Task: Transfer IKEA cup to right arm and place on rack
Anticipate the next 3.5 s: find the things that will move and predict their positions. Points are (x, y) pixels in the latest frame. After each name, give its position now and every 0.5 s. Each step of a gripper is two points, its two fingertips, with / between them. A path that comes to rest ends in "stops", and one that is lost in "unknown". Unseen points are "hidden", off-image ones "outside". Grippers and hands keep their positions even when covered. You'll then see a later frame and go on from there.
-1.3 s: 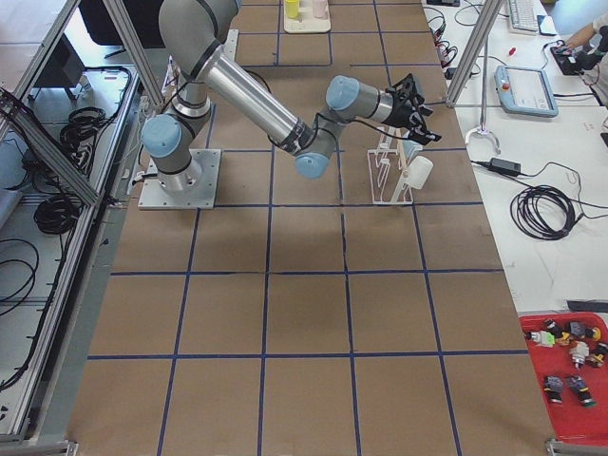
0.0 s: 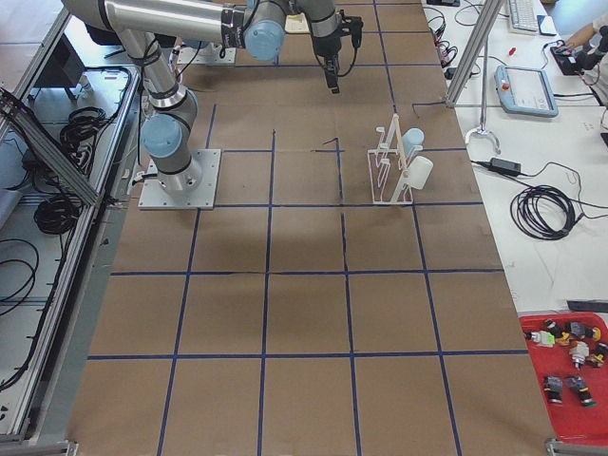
robot's right gripper: (339, 73)/(338, 94) (316, 62)/(314, 81) (311, 58)/(309, 78) stops

